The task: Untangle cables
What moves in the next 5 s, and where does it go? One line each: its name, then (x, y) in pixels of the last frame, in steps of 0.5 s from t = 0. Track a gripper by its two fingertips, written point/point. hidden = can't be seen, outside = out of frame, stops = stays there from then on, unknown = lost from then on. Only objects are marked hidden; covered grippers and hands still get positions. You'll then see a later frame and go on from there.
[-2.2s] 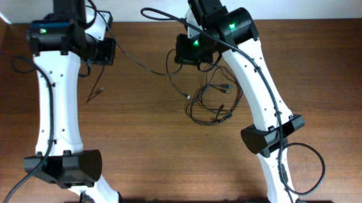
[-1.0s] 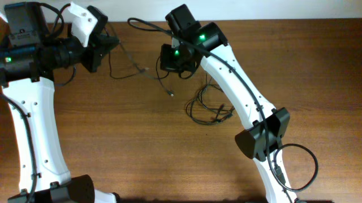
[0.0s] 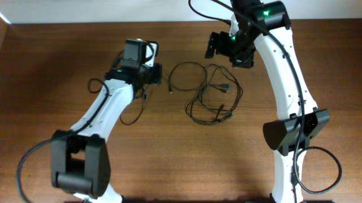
long black USB cable: (161, 90) (171, 90) (173, 89) (169, 86) (166, 85) (160, 86) (149, 87) (152, 86) (162, 83) (171, 80) (165, 89)
robot's left gripper: (153, 69)/(153, 69) (170, 72)/(189, 77) (173, 73)/(185, 77) (156, 75)/(169, 81) (145, 84)/(157, 89) (150, 83)/(150, 83) (118, 75)/(118, 75) (128, 64)/(128, 64) (163, 68)/(163, 68) (165, 71)/(166, 70) (143, 82)/(156, 79)
robot's right gripper: (206, 56)/(232, 64) (208, 58)/(234, 65) (209, 59)/(235, 66) (209, 61)/(235, 67) (210, 62)/(236, 68) (210, 64)/(236, 69) (184, 61)/(184, 61) (184, 73)/(184, 73) (187, 81)/(187, 81) (193, 82)/(196, 82) (221, 42)/(237, 46)

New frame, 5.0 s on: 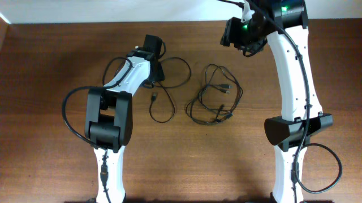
long black USB cable: (165, 89) (160, 94) (159, 95) (159, 96) (156, 99) (149, 106) (147, 107) (148, 104) (148, 103) (150, 100) (150, 100)
robot's left gripper: (143, 82)/(156, 79) (140, 86)/(156, 83) (131, 92)/(154, 85) (148, 96)/(159, 84) (136, 96)/(139, 94) (130, 77)/(130, 77) (130, 101)/(147, 98) (142, 102)/(156, 100) (136, 105)/(154, 97) (148, 93)/(156, 90) (147, 93)/(159, 87)
robot's right gripper: (221, 42)/(237, 46) (223, 47)/(239, 50) (224, 48)/(240, 52) stops

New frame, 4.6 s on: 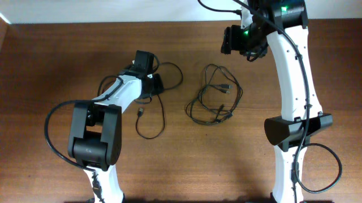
long black USB cable: (150, 99) (150, 100) (148, 102) (148, 103) (148, 101) (127, 106) (83, 113) (48, 127) (40, 140) (54, 142) (54, 142)
robot's left gripper: (151, 92)/(160, 89) (140, 98)/(151, 92) (138, 105)/(152, 99) (138, 99)/(153, 84) (138, 98)/(149, 90) (141, 95)/(141, 95) (76, 78)/(76, 78) outside (39, 127)/(39, 127) (34, 125)/(49, 100) (132, 62)/(161, 62)
robot's right gripper: (222, 50)/(242, 53) (222, 50)/(242, 53) (217, 52)/(237, 54) (217, 53)/(237, 53) (217, 53)/(237, 53) (217, 53)/(237, 53) (217, 53)/(237, 53) (214, 54)/(235, 54) (211, 55)/(232, 55) (211, 55)/(231, 55) (252, 36)/(276, 40)

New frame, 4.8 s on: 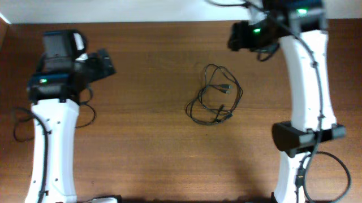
thin kinked black cable: (215, 95) (215, 95) (215, 94) (213, 89) (207, 76) (195, 51) (171, 41) (125, 56) (79, 70) (68, 97) (66, 96)
short looped black cable: (214, 99) (214, 99) (214, 99) (213, 95) (207, 89) (207, 82) (218, 84) (215, 87) (211, 90) stops
robot's left gripper: (74, 73)/(104, 61) (186, 67)/(209, 72) (195, 70)/(208, 72) (204, 71)/(204, 71) (205, 45)/(205, 45) outside outside outside (11, 3)/(11, 3) (41, 74)/(41, 74) (39, 93)/(46, 70)
robot's right gripper: (229, 44)/(251, 46) (255, 49)/(278, 54) (254, 54)/(277, 58) (254, 53)/(277, 58) (253, 53)/(277, 58) (239, 46)/(259, 53) (219, 48)/(238, 53) (220, 49)/(239, 54) (220, 50)/(239, 55) (222, 53)/(242, 58) (223, 53)/(243, 58)

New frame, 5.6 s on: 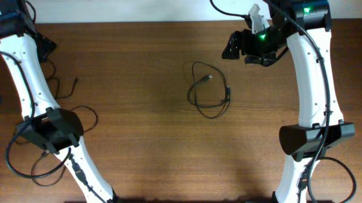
short looped black cable: (210, 91) (210, 91) (210, 91) (208, 91) (145, 23) (99, 12) (90, 39) stops
robot's left gripper: (27, 73)/(47, 54) (165, 63)/(187, 70) (182, 94)/(198, 94) (188, 96)/(188, 96) (122, 16)/(122, 16) (77, 12)/(77, 12) (64, 62)/(81, 47) (54, 43)/(86, 29) (61, 49)/(93, 36) stops
robot's right gripper: (223, 56)/(244, 60) (237, 54)/(259, 59) (237, 54)/(259, 59) (237, 54)/(259, 59) (237, 54)/(259, 59) (235, 62)/(256, 68) (235, 61)/(256, 67) (249, 60)/(279, 64) (276, 71)/(314, 72) (299, 45)/(343, 47) (278, 91)/(314, 88)

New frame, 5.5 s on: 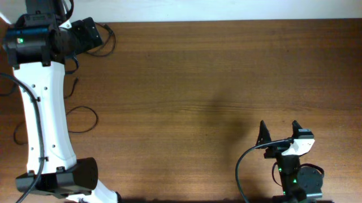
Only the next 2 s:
robot's left gripper: (62, 50)/(94, 36) (62, 50)/(94, 36) (61, 49)/(93, 35) (87, 86)/(120, 83) (103, 118)/(134, 121)

